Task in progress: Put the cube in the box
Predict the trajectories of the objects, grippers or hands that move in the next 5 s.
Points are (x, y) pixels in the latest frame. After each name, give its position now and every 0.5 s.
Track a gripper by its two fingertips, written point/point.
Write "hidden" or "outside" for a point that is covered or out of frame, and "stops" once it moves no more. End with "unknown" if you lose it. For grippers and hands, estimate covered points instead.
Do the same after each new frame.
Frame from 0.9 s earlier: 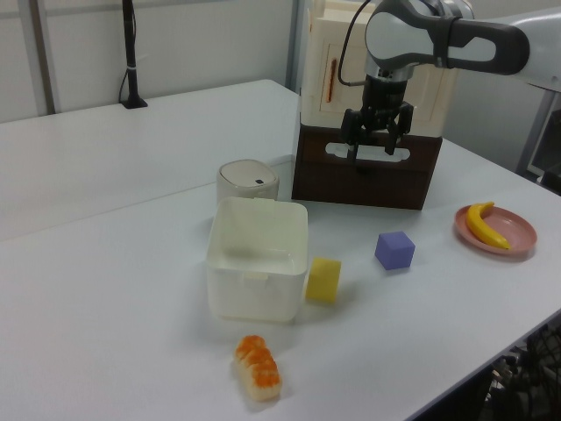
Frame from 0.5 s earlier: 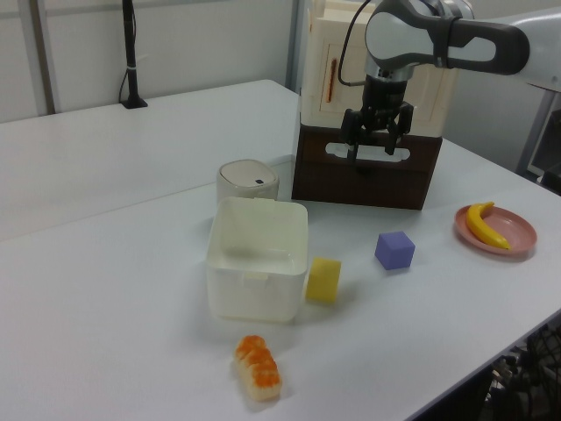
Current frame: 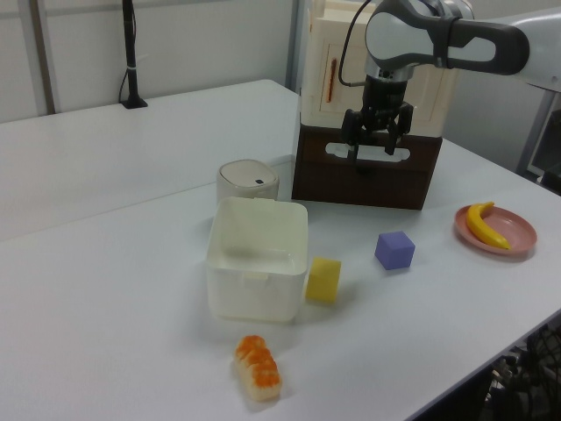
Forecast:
purple cube: (395, 250) (395, 250) (395, 250) (395, 250) (397, 249) (396, 248) (374, 210) (321, 186) (282, 211) (271, 247) (270, 255)
gripper: (388, 153)/(353, 160) (402, 165)/(368, 172) (398, 207)/(366, 215) (412, 210)/(381, 220) (419, 234)/(389, 247) (409, 248)/(390, 256) (401, 214)/(381, 221) (333, 177)/(310, 180) (289, 212)/(264, 217) (295, 208)/(256, 216) (315, 190)/(287, 203)

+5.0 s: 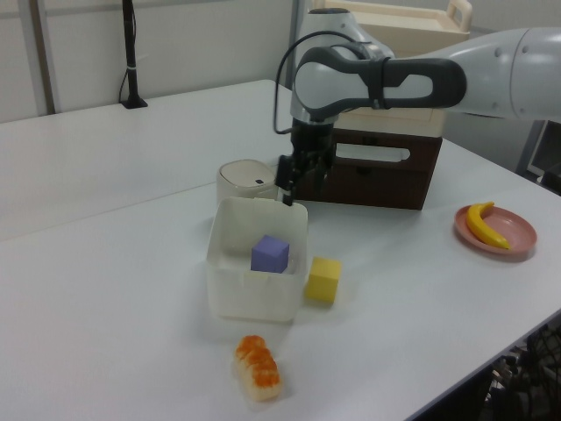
yellow cube: (323, 280) (323, 280) (323, 280) (323, 280) (323, 276) (335, 241) (313, 195) (266, 219) (258, 260) (257, 270) (257, 270)
gripper: (316, 190)/(288, 204) (338, 204)/(329, 226) (345, 237)/(341, 262) (338, 256)/(335, 282) (334, 269)/(333, 284) (350, 238)/(348, 253) (334, 173)/(327, 183) (283, 211)/(270, 220) (282, 208)/(255, 224) (326, 177)/(293, 190) (380, 155)/(345, 164)

